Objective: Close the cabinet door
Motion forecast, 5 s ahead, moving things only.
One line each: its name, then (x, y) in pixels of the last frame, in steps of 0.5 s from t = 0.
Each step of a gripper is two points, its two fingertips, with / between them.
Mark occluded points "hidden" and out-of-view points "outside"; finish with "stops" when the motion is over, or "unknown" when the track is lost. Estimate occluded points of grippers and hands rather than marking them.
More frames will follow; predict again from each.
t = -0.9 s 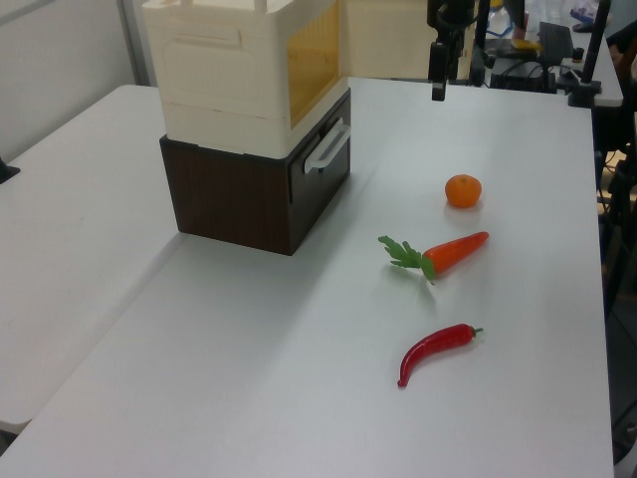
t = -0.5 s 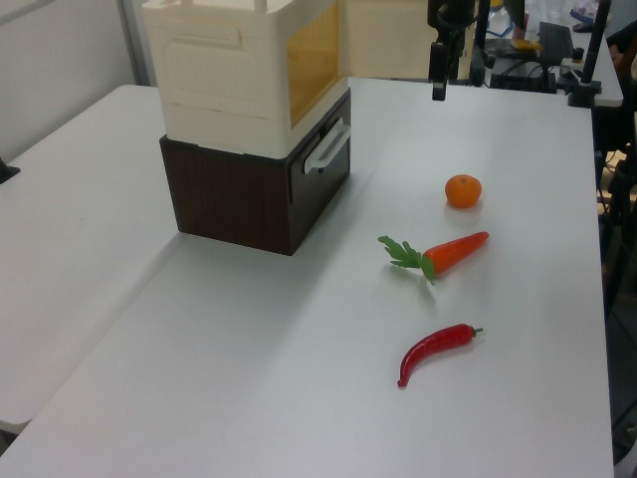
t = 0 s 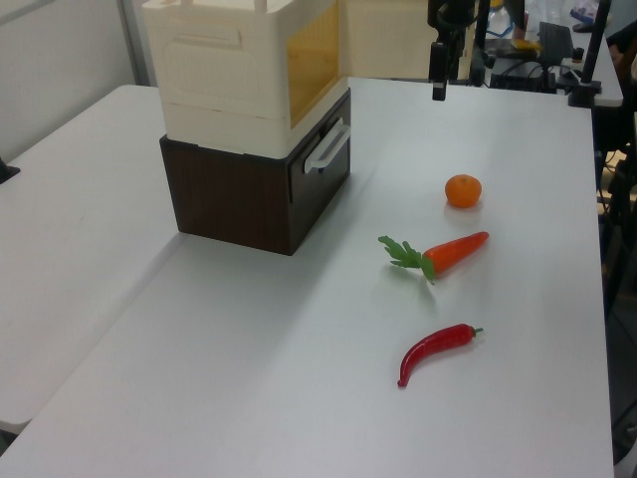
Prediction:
cream cabinet door: (409, 37) (409, 37) (409, 37) (409, 37) (409, 37) (409, 37) (409, 37) (409, 37) (408, 39) (398, 47) (362, 59)
gripper: (451, 80)/(439, 100) (448, 91)/(442, 101) (445, 97)/(445, 97) (442, 74)/(442, 74) (439, 6)/(439, 7) outside outside outside (416, 1)/(415, 1) (401, 15)/(401, 15) (369, 36)/(369, 36)

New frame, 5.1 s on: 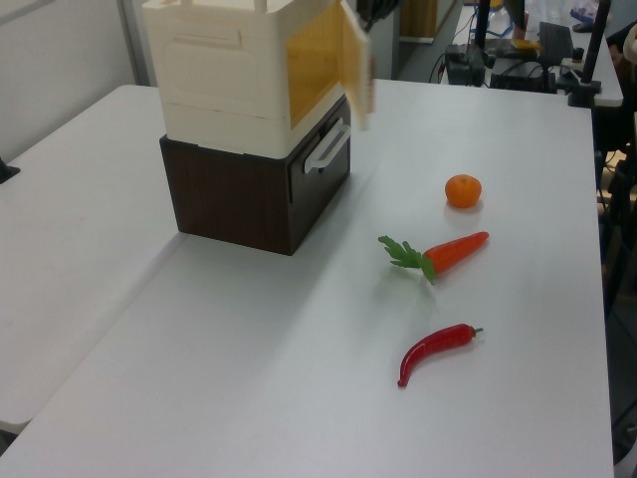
cream cabinet door: (355, 62) (322, 65) stops
gripper: (356, 38)/(356, 38) (327, 40)/(327, 40) (345, 60)/(345, 60) (408, 89)/(408, 89) (455, 79)/(455, 79) (457, 83)/(457, 84) (458, 82)/(455, 89) (461, 68)/(454, 88) stops

